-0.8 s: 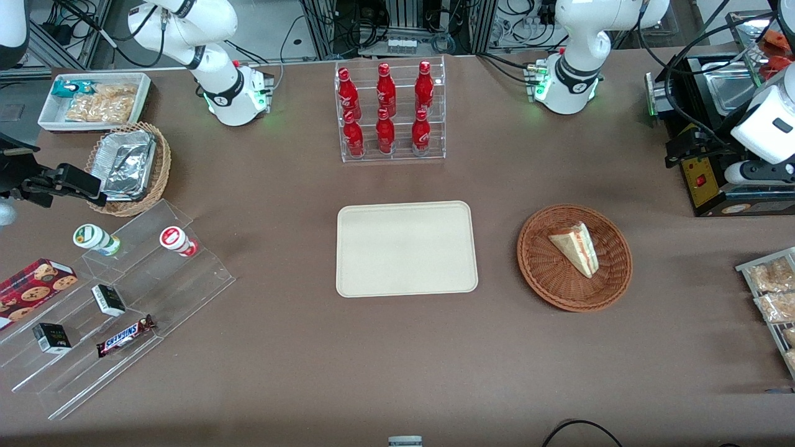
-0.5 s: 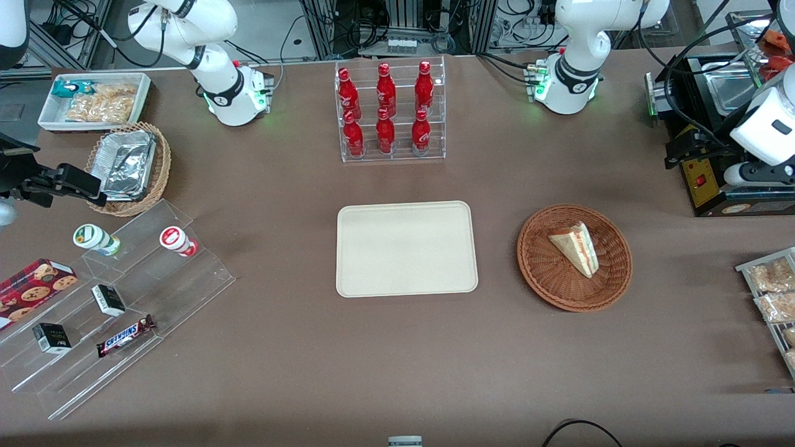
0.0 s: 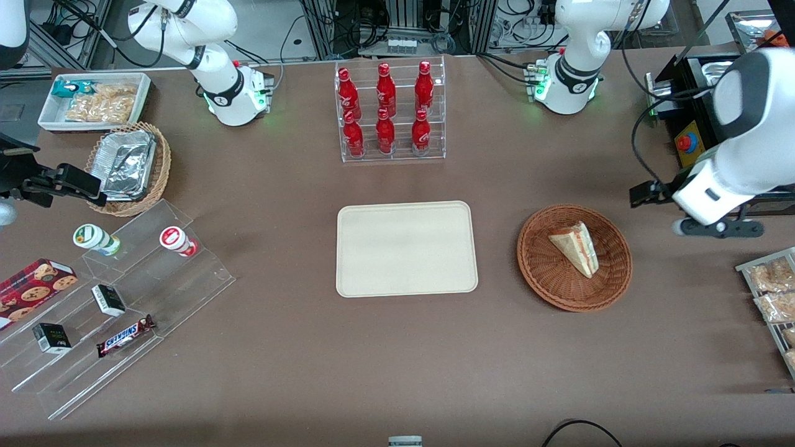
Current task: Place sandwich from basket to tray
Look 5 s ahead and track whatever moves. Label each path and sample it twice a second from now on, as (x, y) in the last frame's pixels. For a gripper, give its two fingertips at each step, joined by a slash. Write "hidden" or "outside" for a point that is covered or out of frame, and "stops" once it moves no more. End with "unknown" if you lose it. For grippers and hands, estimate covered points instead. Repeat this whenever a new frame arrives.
triangular sandwich: (575, 248) (575, 248) (575, 248) (575, 248) (576, 250) (568, 253) (526, 251) (468, 249) (409, 247) (400, 246) (399, 247)
gripper: (633, 204)/(677, 205) (589, 231)/(626, 224) (576, 244)/(603, 225) (572, 251)/(593, 227) (567, 247)/(583, 229) (579, 244)/(585, 241) (521, 234)/(527, 233) (454, 233)/(460, 232) (408, 231)/(413, 230) (398, 232)/(402, 231) (388, 236)/(409, 233)

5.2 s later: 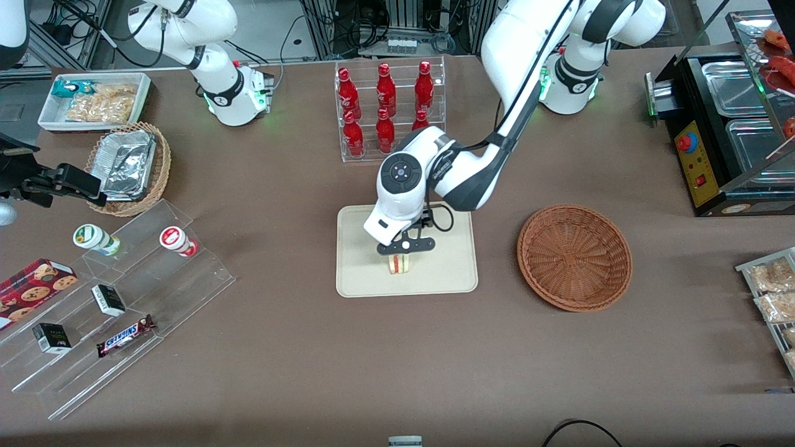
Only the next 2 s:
gripper: (388, 234)/(418, 230) (437, 243)/(475, 232) (510, 242)/(551, 234) (576, 214)/(620, 209) (635, 182)/(684, 182)

